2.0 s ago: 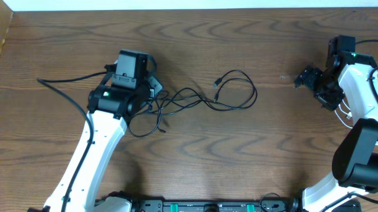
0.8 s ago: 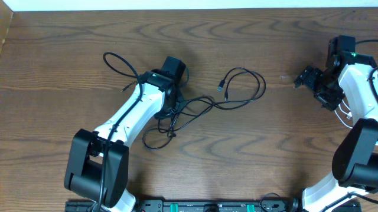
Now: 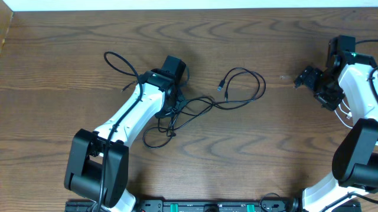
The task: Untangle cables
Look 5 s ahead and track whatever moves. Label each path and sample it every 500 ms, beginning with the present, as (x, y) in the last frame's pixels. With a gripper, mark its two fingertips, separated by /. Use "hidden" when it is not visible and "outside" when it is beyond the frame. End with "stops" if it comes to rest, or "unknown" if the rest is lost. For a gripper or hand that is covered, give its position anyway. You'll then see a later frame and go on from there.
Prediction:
robot's left gripper: (171, 108)/(174, 107) (171, 108)/(174, 107) (171, 108)/(174, 107) (180, 111)/(181, 111) (177, 97)/(178, 97) (168, 97)/(170, 97) stops
robot's right gripper: (299, 85)/(322, 104) (299, 85)/(322, 104) (299, 85)/(322, 104) (299, 85)/(322, 104) (299, 80)/(322, 99) (280, 87)/(295, 101) (230, 92)/(247, 101) (199, 92)/(214, 106) (190, 90)/(204, 107) (191, 89)/(205, 107) (186, 87)/(199, 105)

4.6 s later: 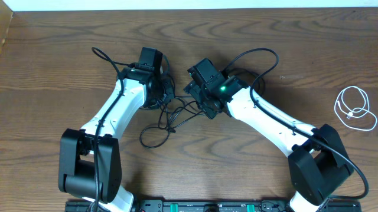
thicker black cable: (211, 100) (211, 100) (210, 99) (206, 95) (203, 92) (204, 96) (205, 102) (208, 105) stops
thinner black cable: (188, 105) (188, 105) (186, 104) (180, 101) (173, 98) (168, 98) (164, 98) (157, 98) (153, 97) (150, 97) (147, 98)
robot's left gripper: (166, 97)/(168, 97) (166, 97)/(168, 97) (166, 97)/(168, 97) (158, 98)/(159, 97) (140, 100)/(141, 100) (125, 103)/(126, 103) (120, 104)/(122, 103) (107, 108)/(109, 106) (106, 108)/(108, 106) (102, 109)/(104, 107) (98, 110)/(101, 107)
robot's right gripper: (190, 90)/(205, 107) (184, 88)/(198, 105) (190, 102)/(190, 102) (193, 81)/(193, 81) (209, 75)/(209, 75) (230, 85)/(230, 85) (237, 96)/(237, 96) (245, 111)/(245, 111) (269, 109)/(269, 109) (263, 84)/(263, 84) (257, 80)/(272, 75)

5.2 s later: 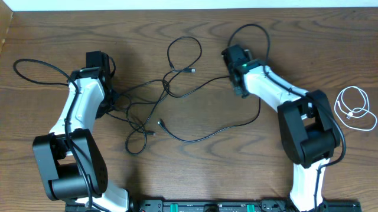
thicker black cable: (210, 103) (210, 103) (210, 103) (210, 103) (210, 103) (209, 103) (209, 103) (209, 103) (208, 103) (203, 102) (203, 105)
thinner black cable: (146, 98) (146, 98) (146, 98) (147, 98) (150, 98) (150, 97) (149, 98) (152, 99) (155, 100) (153, 100) (137, 101)
robot's left gripper: (98, 109)/(101, 107) (98, 110)/(102, 107) (100, 111)/(106, 105) (97, 115)/(112, 100) (129, 96)/(144, 90) (132, 96)/(151, 92) (118, 93)/(138, 84) (146, 103)/(165, 102) (151, 110)/(165, 110) (151, 103)/(153, 103) (125, 104)/(127, 104)
robot's right gripper: (244, 84)/(263, 77) (207, 81)/(224, 80) (193, 90)/(202, 92) (195, 91)/(202, 92) (198, 98)/(202, 99) (192, 96)/(208, 101) (195, 89)/(210, 95) (192, 87)/(205, 94) (195, 84)/(205, 90) (202, 93)/(202, 93) (204, 92)/(204, 92)

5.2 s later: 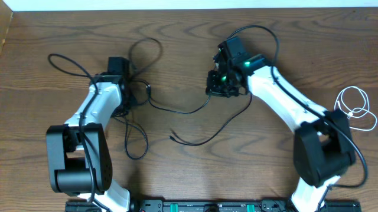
thicker black cable: (203, 106) (218, 110) (219, 115) (219, 117) (219, 118) (219, 118) (213, 118) (208, 118) (204, 118) (198, 120) (197, 120)
thinner black cable: (131, 102) (127, 100) (127, 100) (127, 100) (127, 100) (127, 100) (133, 97) (152, 95) (164, 105) (175, 115) (177, 116)
robot's left gripper: (117, 107)/(118, 107) (117, 108)/(118, 107) (118, 108)/(119, 107) (119, 108)/(121, 107) (120, 108)/(121, 107) (121, 108)/(122, 107) (139, 103)/(140, 102) (160, 93)/(161, 93) (172, 99)/(172, 98) (183, 114)/(185, 114) (188, 119)/(190, 119)
robot's right gripper: (208, 91)/(208, 91) (213, 83)/(213, 83) (224, 95)/(224, 95) (229, 108)/(245, 108) (224, 115)/(249, 117) (224, 124)/(250, 127) (213, 107)/(227, 107) (211, 102)/(211, 102) (195, 106)/(210, 105) (202, 105)/(219, 109) (203, 106)/(214, 110)

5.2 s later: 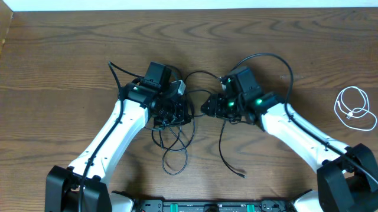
thicker black cable: (197, 120) (196, 120) (196, 121) (196, 121) (196, 121) (195, 120) (191, 116) (185, 111) stops
thinner black cable: (177, 116) (178, 118) (178, 122) (177, 122) (177, 121) (176, 121) (176, 118) (181, 107) (184, 94) (184, 88) (183, 88)
robot's left gripper: (188, 119)/(190, 119) (179, 120)/(197, 118) (171, 103)/(189, 101) (184, 108)/(199, 108) (185, 108)/(200, 108) (193, 110)/(194, 110) (174, 96)/(175, 96) (157, 94)/(158, 93) (155, 93)/(156, 93) stops
robot's right gripper: (202, 108)/(213, 112) (211, 113)/(211, 113) (214, 112)/(214, 112) (214, 112)/(214, 112) (214, 112)/(214, 112) (215, 112)/(215, 112) (225, 110)/(225, 110) (249, 104)/(250, 104) (292, 102)/(292, 102) (278, 96)/(291, 99) (216, 73)/(230, 75)

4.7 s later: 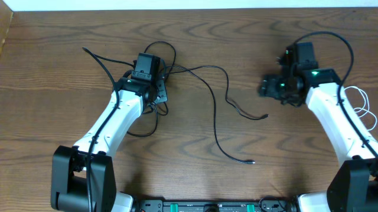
thicker black cable: (183, 109) (183, 109) (183, 109) (183, 109) (183, 109) (183, 109) (183, 109) (183, 109) (184, 109) (188, 113) (195, 121)
thinner black cable: (183, 88) (183, 88) (183, 88) (183, 88) (183, 88) (183, 88) (183, 88) (182, 87) (182, 86) (185, 85) (198, 87)
robot's right gripper: (254, 87)/(274, 91) (202, 70)/(214, 73) (171, 71)/(181, 78) (169, 75)/(178, 84) (174, 69)/(181, 77) (171, 72)/(177, 78) (169, 69)/(174, 74) (165, 69)/(170, 74) (163, 72)/(163, 72) (176, 73)/(176, 73) (203, 84)/(203, 84)

